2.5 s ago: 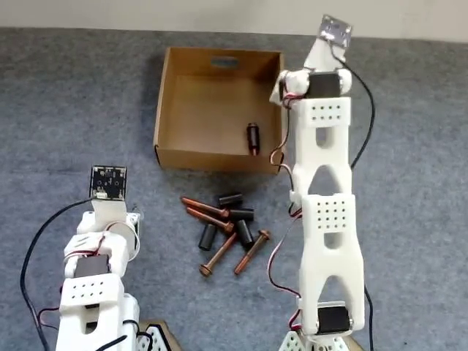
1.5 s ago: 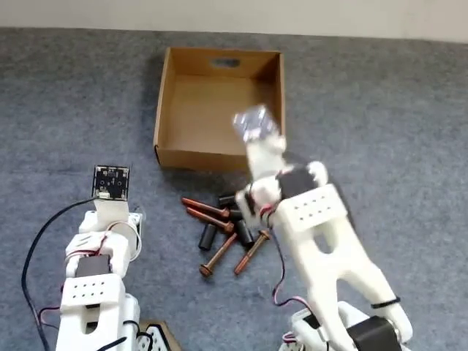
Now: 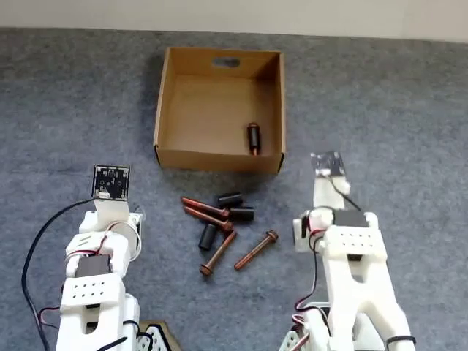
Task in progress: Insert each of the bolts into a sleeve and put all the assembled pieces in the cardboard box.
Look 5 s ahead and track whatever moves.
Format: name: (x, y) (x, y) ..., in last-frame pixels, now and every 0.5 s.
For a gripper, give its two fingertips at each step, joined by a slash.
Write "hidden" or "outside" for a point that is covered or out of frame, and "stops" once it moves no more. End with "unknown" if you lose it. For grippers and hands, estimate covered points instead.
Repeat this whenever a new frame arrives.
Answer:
left gripper: (118, 227)/(126, 227) (118, 227)/(126, 227) (118, 227)/(126, 227) (118, 227)/(126, 227) (118, 227)/(126, 227) (112, 215)/(119, 215) (130, 206)/(138, 208) (168, 214)/(178, 217) (182, 234)/(197, 240) (195, 252)/(214, 263) (202, 256)/(219, 267)
right gripper: (306, 240)/(319, 239) (307, 243)/(320, 242) (309, 246)/(322, 245) (310, 245)/(323, 244) (304, 226)/(318, 226) (299, 221)/(314, 221) (298, 221)/(313, 222) stops

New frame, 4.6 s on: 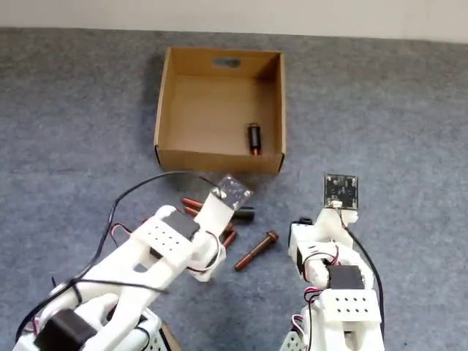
copper bolt: (218, 254) (218, 254) hidden (176, 264) (158, 222) (158, 224) (158, 224) (158, 222) (158, 226) (158, 244) (159, 254)
left gripper: (195, 254)/(215, 266) (204, 256)/(219, 268) (198, 257)/(207, 265) (166, 261)/(167, 269) (147, 220)/(148, 228) (146, 219)/(151, 230) (141, 230)/(152, 220) (142, 229)/(151, 215) (147, 226)/(154, 219) (154, 234)/(163, 234) (159, 244)/(168, 247)

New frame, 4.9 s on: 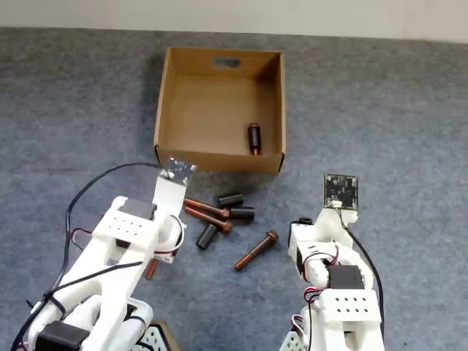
black sleeve: (305, 227) (305, 227) (305, 228) (304, 228) (304, 229) (304, 229) (271, 190) (263, 177) (263, 175) (263, 175) hidden
copper bolt: (159, 254) (162, 255) (163, 255) (163, 256) (163, 253) (165, 196) (175, 150) (225, 128) (260, 128) (261, 144) (263, 145)
left gripper: (158, 243)/(167, 246) (161, 245)/(171, 249) (163, 243)/(172, 247) (164, 242)/(173, 245) (165, 236)/(174, 240) (161, 181)/(171, 184) (160, 140)/(176, 137) (210, 120)/(227, 119) (248, 120)/(265, 122) (251, 132)/(268, 135) (254, 132)/(270, 135)
right gripper: (297, 224)/(312, 224) (297, 224)/(312, 224) (297, 225)/(312, 225) (296, 226)/(312, 226) (296, 227)/(312, 227) (296, 227)/(312, 227) (262, 187)/(281, 186) (254, 175)/(273, 172) stops

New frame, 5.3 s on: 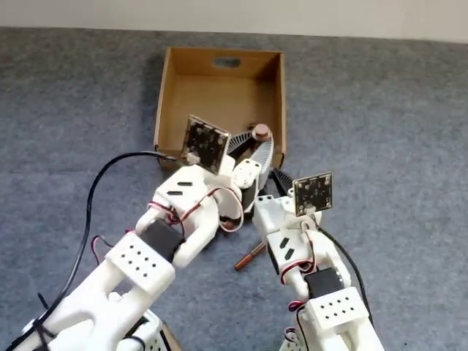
black sleeve: hidden hidden hidden hidden (254, 184) (254, 184) (254, 187) (255, 194) (262, 169) (260, 126) hidden
copper bolt: (264, 146) (258, 160) (253, 171) (254, 178) (254, 184) (254, 186) (254, 189) (255, 197) (262, 172) (260, 130) (257, 100)
left gripper: (255, 132)/(271, 135) (251, 148)/(265, 151) (246, 159)/(260, 164) (244, 166)/(259, 171) (242, 173)/(258, 178) (182, 189)/(201, 194) (115, 214)/(131, 214) (120, 231)/(133, 231) (122, 237)/(133, 237) stops
right gripper: (254, 173)/(273, 170) (247, 178)/(265, 176) (244, 181)/(263, 178) (244, 180)/(263, 178) (244, 179)/(264, 177) (244, 178)/(264, 177) (244, 182)/(264, 180) (244, 190)/(265, 187) (250, 164)/(273, 162) (248, 123)/(270, 121) (250, 95)/(266, 94)

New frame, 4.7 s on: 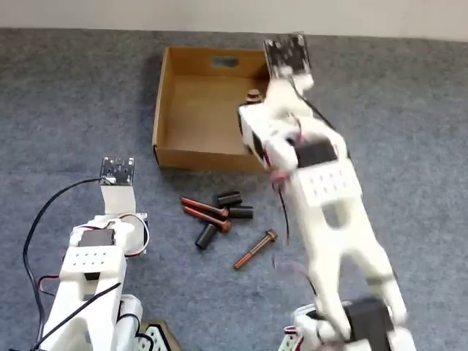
copper bolt: (254, 116) (254, 99) (243, 116) (243, 120) (244, 124) (244, 127) (249, 133) (254, 121) (243, 123) (252, 128) (259, 127)
right gripper: (244, 109)/(264, 107) (249, 94)/(263, 94) (237, 113)/(250, 112) (237, 116)/(250, 115) (237, 120)/(251, 119) (237, 123)/(250, 121) (242, 129)/(255, 128) (246, 118)/(260, 116) (236, 120)/(249, 118) (245, 125)/(258, 123) (252, 124)/(265, 122)

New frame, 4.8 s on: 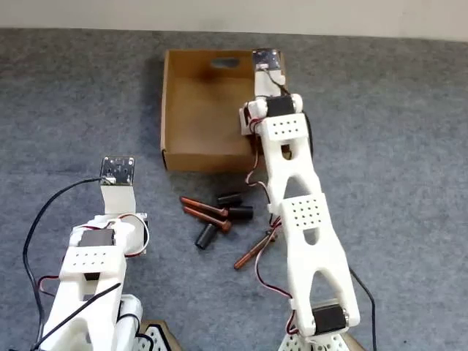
cardboard box: (226, 110) (227, 110) (227, 110) (228, 111) (229, 111) (229, 111) (228, 112) (224, 112) (216, 113) stops
black sleeve: hidden hidden hidden hidden (257, 129) (255, 130) (253, 131) (251, 133) (243, 133) (238, 133) (237, 133)
copper bolt: (257, 132) (261, 121) (247, 132) (256, 132) (257, 134) (256, 135) (254, 136) (252, 137) (244, 137) (239, 137) (238, 137)
bolt with black sleeve: hidden (268, 140) hidden hidden (268, 140) (268, 140) (267, 141) (264, 142) (257, 143) stops
right gripper: (250, 128)/(263, 127) (254, 117)/(267, 116) (240, 128)/(253, 127) (248, 129)/(263, 127) (253, 113)/(271, 111) (281, 105)/(295, 105) (286, 119)/(297, 119) (281, 127)/(290, 128) (273, 128)/(281, 129) (286, 125)/(295, 125) (315, 119)/(324, 120)

